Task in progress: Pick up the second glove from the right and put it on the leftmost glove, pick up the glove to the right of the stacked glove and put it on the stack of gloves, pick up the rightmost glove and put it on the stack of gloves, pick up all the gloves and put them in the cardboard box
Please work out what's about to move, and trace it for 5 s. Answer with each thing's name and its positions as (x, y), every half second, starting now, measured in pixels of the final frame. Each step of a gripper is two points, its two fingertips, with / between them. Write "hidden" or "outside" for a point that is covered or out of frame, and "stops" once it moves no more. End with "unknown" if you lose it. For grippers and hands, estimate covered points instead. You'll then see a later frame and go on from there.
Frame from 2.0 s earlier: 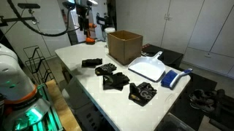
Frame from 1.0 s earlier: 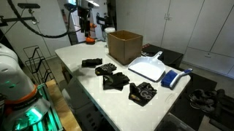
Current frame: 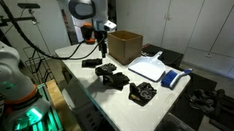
black fingerless glove: (115, 81) (115, 81) (115, 81) (115, 81) (115, 80) (114, 76) (100, 60) (91, 52) (91, 56) (92, 59) (92, 59)
gripper: (104, 57)/(100, 51) (105, 76)/(104, 68) (111, 83)/(109, 75) (111, 86)/(110, 81) (111, 83)/(111, 82) (111, 76)/(111, 76) (99, 56)/(99, 56) (92, 50)/(91, 50) (92, 52)/(92, 52) (94, 55)/(92, 53) (95, 51)/(92, 48)

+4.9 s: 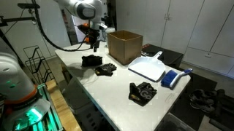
black glove with yellow logo: (106, 70) (106, 70) (106, 70) (106, 69) (106, 69) (105, 66) (97, 54) (92, 48) (91, 55) (91, 57) (91, 57)
gripper: (95, 52)/(92, 49) (101, 57)/(96, 53) (104, 67)/(99, 62) (105, 72)/(100, 67) (103, 72)/(101, 70) (102, 70)/(102, 70) (97, 52)/(96, 52) (88, 48)/(88, 47) (87, 55)/(87, 55) (89, 56)/(86, 54) (93, 49)/(87, 44)

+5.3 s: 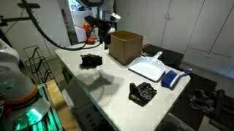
black glove with grey lettering: (142, 94) (142, 94) (142, 94) (142, 94) (142, 94) (142, 93) (136, 86) (128, 78) (120, 70) (115, 65) (111, 61)
gripper: (106, 49)/(101, 44) (117, 58)/(114, 51) (126, 63)/(121, 55) (139, 82)/(131, 73) (146, 90)/(138, 80) (144, 92)/(140, 86) (141, 87)/(141, 86) (135, 77)/(135, 77) (121, 63)/(121, 63) (115, 58)/(114, 58) (113, 57)/(113, 57)

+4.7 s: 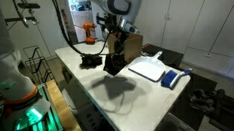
black glove with grey lettering: (114, 64) (109, 60) (94, 50) (87, 49) (89, 54) (89, 56) stops
gripper: (115, 58)/(115, 58) (108, 54)/(108, 54) (93, 44)/(93, 44) (87, 45)/(87, 45) (92, 53)/(92, 53) (93, 56)/(94, 53) (94, 54)/(95, 48) (93, 56)/(93, 50) (92, 60)/(90, 54) (95, 64)/(90, 57) (95, 65)/(91, 58)

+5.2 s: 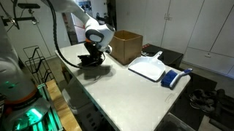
black fingerless glove: (92, 61) (92, 61) (92, 60) (92, 54) (94, 44) (96, 30) (104, 20) (118, 15) (124, 37) hidden hidden
black glove with yellow logo: (91, 60) (91, 60) (91, 58) (91, 53) (93, 42) (96, 29) (103, 18) (118, 13) (123, 36) hidden hidden
black glove with grey lettering: (89, 58) (90, 59) (90, 57) (90, 52) (92, 41) (95, 28) (103, 17) (118, 12) (124, 35) hidden hidden
black fingerless glove: (92, 63) (92, 63) (92, 62) (92, 56) (94, 45) (96, 33) (104, 22) (118, 17) (124, 39) hidden hidden
gripper: (95, 66)/(90, 58) (94, 65)/(92, 61) (94, 61)/(92, 59) (95, 54)/(93, 52) (95, 50)/(93, 48) (98, 35)/(96, 34) (106, 17)/(104, 14) (117, 16)/(116, 13) (121, 20)/(119, 12) (119, 20)/(116, 10) (113, 20)/(108, 14)

